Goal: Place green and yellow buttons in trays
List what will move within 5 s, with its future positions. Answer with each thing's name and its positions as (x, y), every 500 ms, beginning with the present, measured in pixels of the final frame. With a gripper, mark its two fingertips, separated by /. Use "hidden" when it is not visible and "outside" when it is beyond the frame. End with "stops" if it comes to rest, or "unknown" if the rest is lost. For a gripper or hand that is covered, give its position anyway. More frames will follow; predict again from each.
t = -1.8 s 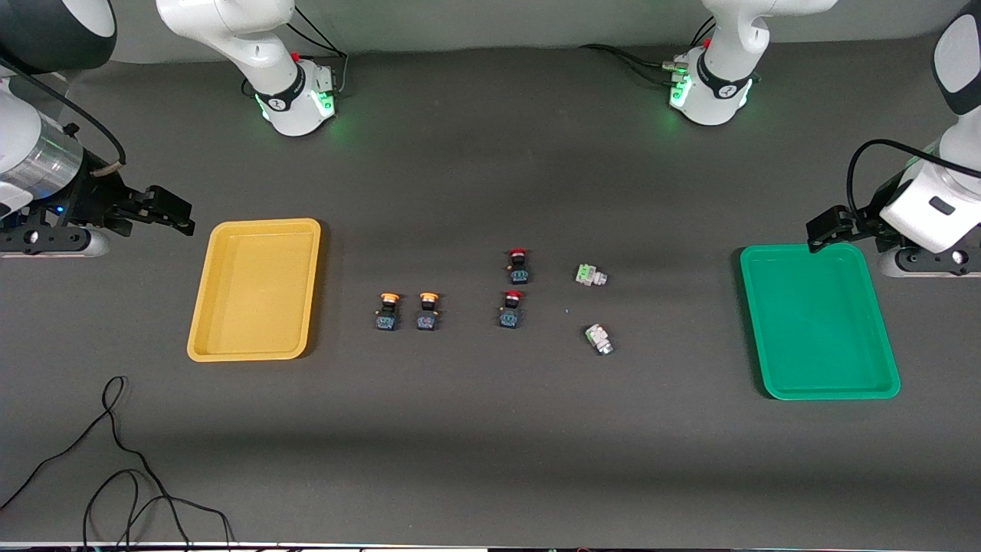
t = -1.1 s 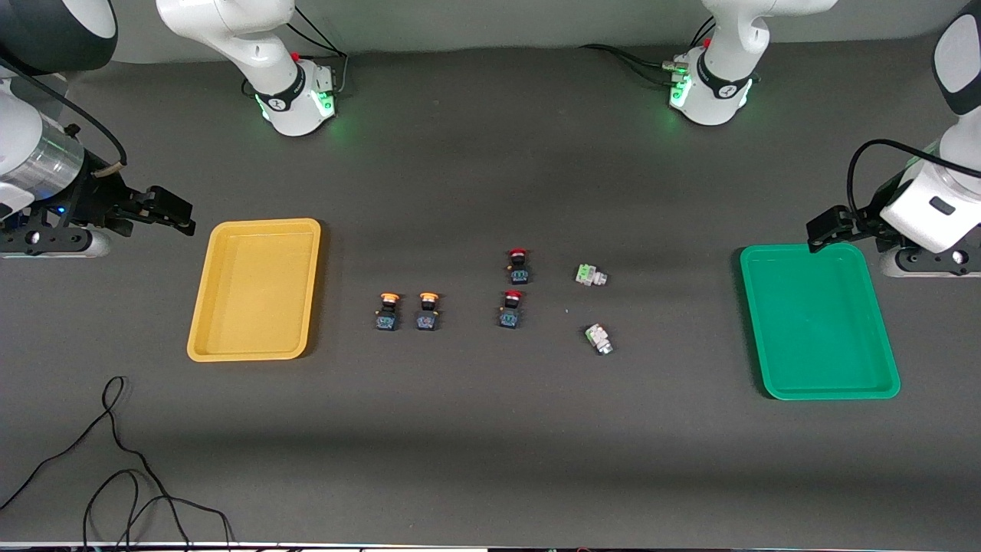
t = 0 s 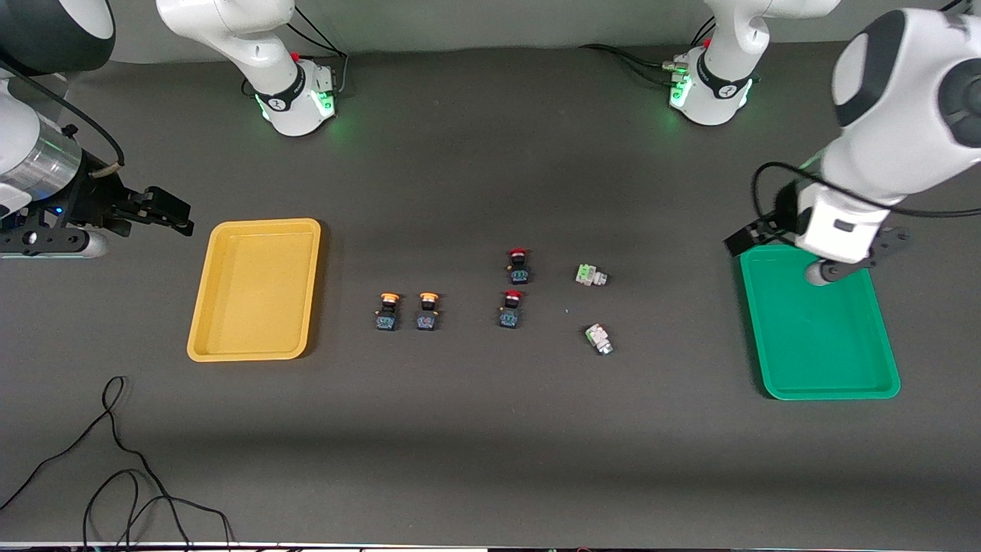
yellow-capped button: (388, 311) (388, 311) (388, 311) (388, 311) (388, 311) (388, 311) (388, 311) (387, 311) (383, 309) (351, 298) (263, 277)
green and white button: (590, 276) (590, 276) (590, 276) (590, 276) (590, 276) (590, 276) hidden hidden (617, 258) (730, 243) (838, 276)
robot's left gripper: (731, 251)/(778, 227) (622, 258)/(654, 224) (596, 267)/(624, 233) (592, 289)/(616, 257) (590, 296)/(613, 266) (587, 296)/(609, 266) (583, 287)/(598, 268) (582, 283)/(593, 270) (608, 260)/(621, 245) (741, 253)/(762, 244) (831, 273)/(855, 272)
robot's right gripper: (132, 231)/(189, 231) (132, 231)/(189, 231) (159, 231)/(214, 232) (250, 249)/(302, 252) (308, 281)/(353, 284) (331, 298)/(372, 303) (353, 314)/(391, 318) (357, 319)/(393, 323) (369, 323)/(385, 325) (345, 309)/(364, 310) (240, 293)/(260, 290)

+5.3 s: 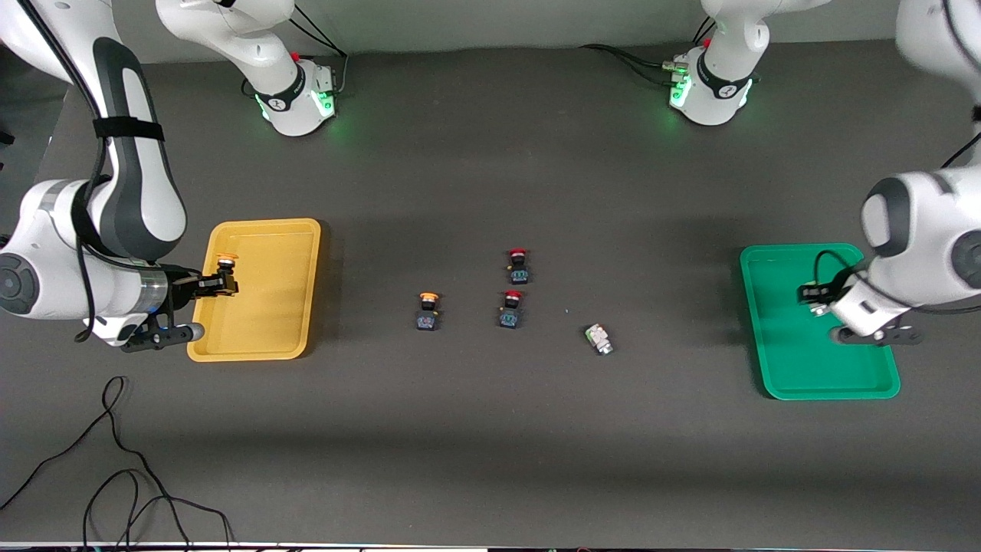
yellow-capped button: (224, 276) (255, 288) (275, 291) (277, 293) (277, 293) (277, 293) (277, 293) (277, 293) (277, 293) (277, 293) hidden
yellow-capped button: (428, 311) (428, 311) (428, 311) (428, 311) (428, 311) (428, 311) (428, 311) (428, 311) (430, 311) (429, 307) (370, 283)
green and white button: (817, 302) (789, 315) (789, 314) (789, 314) (789, 314) (789, 314) (789, 314) (789, 314) (789, 314) hidden (789, 314)
green and white button: (598, 339) (598, 339) (598, 339) (598, 339) (598, 339) (598, 339) (598, 339) (597, 339) (603, 336) (697, 318) (853, 314)
robot's left gripper: (802, 300)/(824, 299) (776, 315)/(796, 316) (790, 314)/(832, 316) (801, 312)/(850, 316) (687, 318)/(733, 312) (591, 320)/(627, 298) (588, 336)/(619, 314) (589, 340)/(609, 325) (598, 338)/(609, 330) (679, 305)/(694, 297) (838, 306)/(856, 304)
robot's right gripper: (217, 291)/(235, 288) (246, 302)/(263, 299) (264, 304)/(281, 301) (254, 306)/(287, 299) (255, 297)/(293, 291) (305, 298)/(347, 297) (373, 309)/(415, 310) (396, 319)/(435, 319) (414, 322)/(446, 323) (424, 326)/(441, 327) (365, 301)/(385, 305)

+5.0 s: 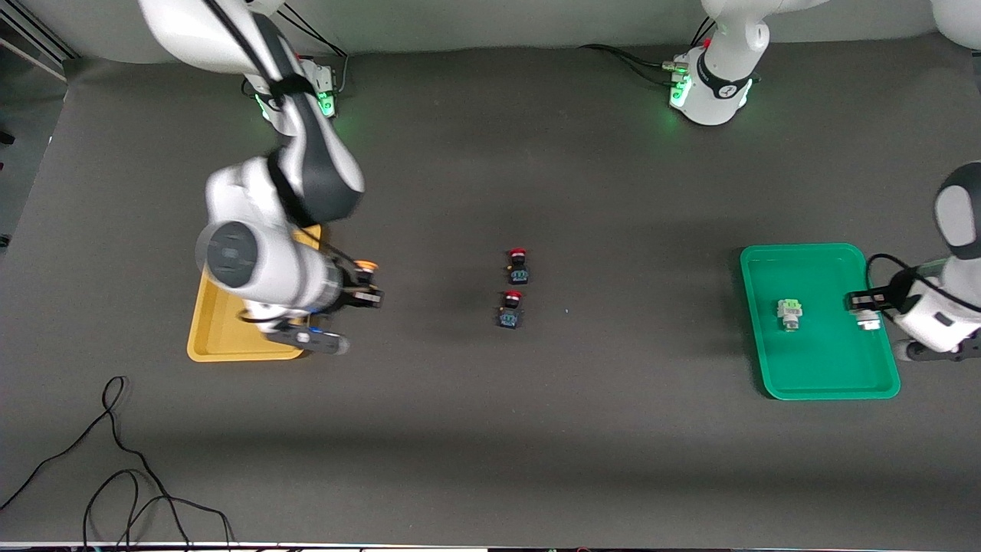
yellow-capped button: (363, 281) (247, 270) (209, 278) (221, 283) (241, 290) stops
green and white button: (866, 314) (841, 332) stops
robot's left gripper: (845, 305)/(864, 303) (829, 326)/(844, 325) (826, 330)/(850, 329) (872, 314)/(926, 313) (882, 258)/(950, 262) (835, 255)/(903, 266) (824, 259)/(887, 262) (827, 261)/(889, 258) (835, 258)/(900, 257) (832, 249)/(896, 248) (828, 247)/(892, 246)
robot's right gripper: (357, 299)/(376, 303) (244, 287)/(264, 289) (205, 294)/(224, 293) (218, 295)/(235, 294) (237, 302)/(253, 300) (232, 304)/(263, 300) (193, 300)/(231, 294) (163, 280)/(205, 274) (96, 240)/(151, 235) stops

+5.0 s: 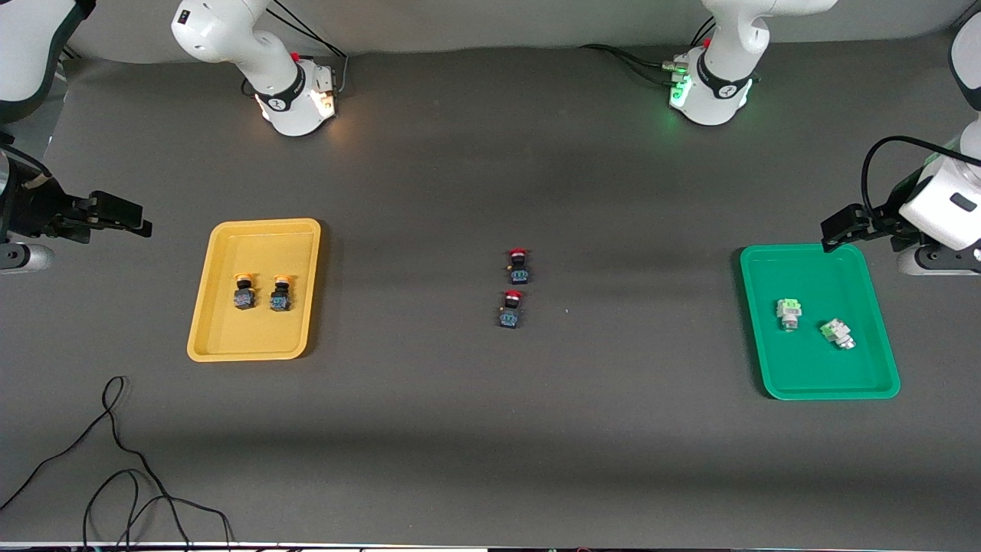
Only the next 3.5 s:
robot's right gripper: (92, 236)/(148, 230) (98, 240)/(154, 238) (75, 257)/(129, 255) (70, 246)/(127, 243) (68, 238)/(126, 232) (88, 219)/(143, 213) (85, 233)/(144, 225) (90, 232)/(149, 225)

